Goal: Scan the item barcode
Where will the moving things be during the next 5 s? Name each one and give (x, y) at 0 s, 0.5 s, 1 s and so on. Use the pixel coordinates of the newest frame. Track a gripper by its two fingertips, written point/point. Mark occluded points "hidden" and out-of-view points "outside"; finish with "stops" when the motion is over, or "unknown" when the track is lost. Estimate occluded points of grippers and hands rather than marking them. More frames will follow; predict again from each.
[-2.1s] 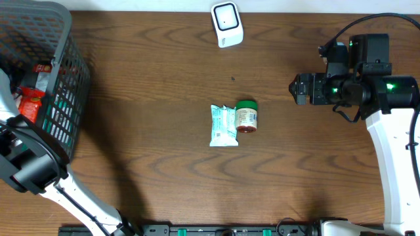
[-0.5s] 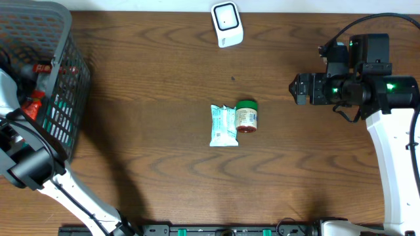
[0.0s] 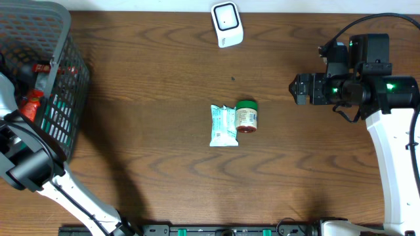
small orange box: hidden hidden hidden (183, 122) (187, 129) (189, 131) (189, 132) (188, 133) (188, 134) (189, 136) (189, 138)
robot's left gripper: (6, 112)/(15, 98) outside/(1, 80) (67, 75)/(84, 61) (166, 116)/(183, 113) (170, 116)/(198, 114) (178, 125)/(185, 125) (177, 140)/(183, 140) (182, 118)/(185, 117) (177, 122)/(179, 122) (176, 138)/(179, 137) (170, 131)/(172, 130)
robot's right gripper: (291, 87)/(324, 87) (291, 87)/(324, 87) (291, 87)/(324, 87) (291, 87)/(324, 87) (291, 87)/(324, 87) (291, 87)/(324, 87) (291, 87)/(324, 87) (291, 80)/(325, 80) (278, 84)/(303, 85) (222, 116)/(242, 116) (195, 139)/(199, 138)

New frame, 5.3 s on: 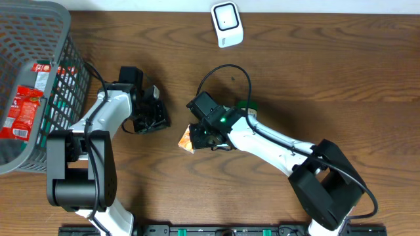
small orange box: (190, 139) (189, 139) (188, 137) (188, 137) (188, 137) (187, 137) (183, 137) (181, 138) hidden (181, 133) hidden
robot's left gripper: (166, 126)/(169, 125) (173, 122)/(175, 121) (174, 133)/(177, 133) (175, 137)/(178, 136) (173, 135)/(176, 135) (166, 138)/(169, 137) (166, 140)/(169, 139) (140, 126)/(144, 124) (125, 125)/(142, 117) (119, 127)/(143, 115) (119, 127)/(143, 115)
robot's right gripper: (196, 141)/(196, 141) (203, 142)/(203, 142) (204, 138)/(204, 138) (194, 125)/(194, 125) (204, 120)/(205, 120) (192, 135)/(192, 135) (196, 124)/(198, 123) (184, 112)/(194, 106) (167, 153)/(176, 143) (180, 145)/(192, 134) (187, 131)/(198, 120)

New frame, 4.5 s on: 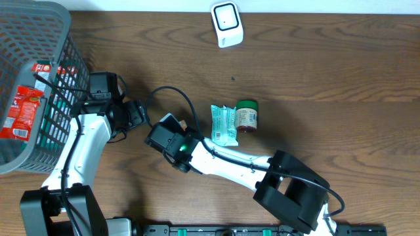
robot's right gripper: (180, 145)/(192, 134) (187, 131)/(198, 120) (174, 130)/(176, 126) (174, 137)/(178, 128) (182, 136)/(189, 123) (179, 136)/(185, 122) (179, 136)/(183, 126) (178, 132)/(182, 121) (176, 137)/(181, 126) (179, 138)/(183, 130) (180, 138)/(184, 130)

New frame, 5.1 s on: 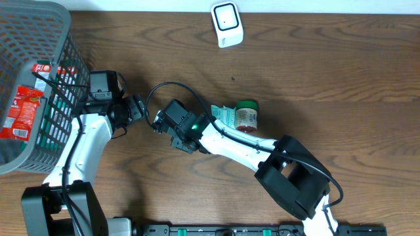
small orange box: hidden hidden hidden (247, 96) (278, 102) hidden hidden hidden hidden hidden hidden
robot's right gripper: (180, 138)/(184, 130) (183, 131)/(183, 131) (188, 121)/(188, 121) (264, 90)/(264, 90) (278, 106)/(278, 106) (273, 112)/(276, 113) (256, 131)/(266, 130) (258, 137)/(268, 134) (267, 132)/(275, 129) (266, 132)/(272, 129) (273, 132)/(273, 132)

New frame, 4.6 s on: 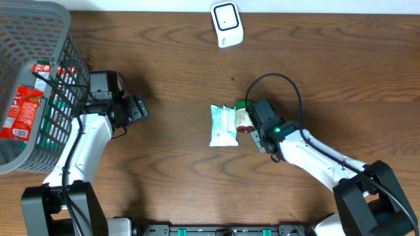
small orange box: hidden hidden (283, 101) (269, 112) (264, 117) (264, 119) stops
robot's right gripper: (267, 134)/(273, 131) (276, 132)/(276, 132) (283, 104)/(283, 104) (267, 117)/(267, 117) (267, 118)/(267, 118) (267, 120)/(267, 120) (266, 119)/(267, 120) (264, 118)/(268, 120) (265, 109)/(274, 113) (275, 107)/(288, 111) (297, 93)/(327, 100)

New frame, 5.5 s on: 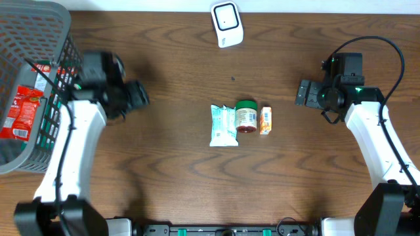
red snack bag: (22, 113) hidden (22, 113) (22, 113) (22, 113) (23, 113) (24, 113) hidden (28, 109) hidden (31, 136)
robot's left gripper: (123, 101)/(144, 92) (5, 54)/(42, 35) outside (7, 111)/(42, 104) (14, 120)/(45, 113) (21, 121)/(46, 115) (24, 111)/(26, 111) outside (4, 52)/(6, 51) (73, 54)/(78, 52) outside

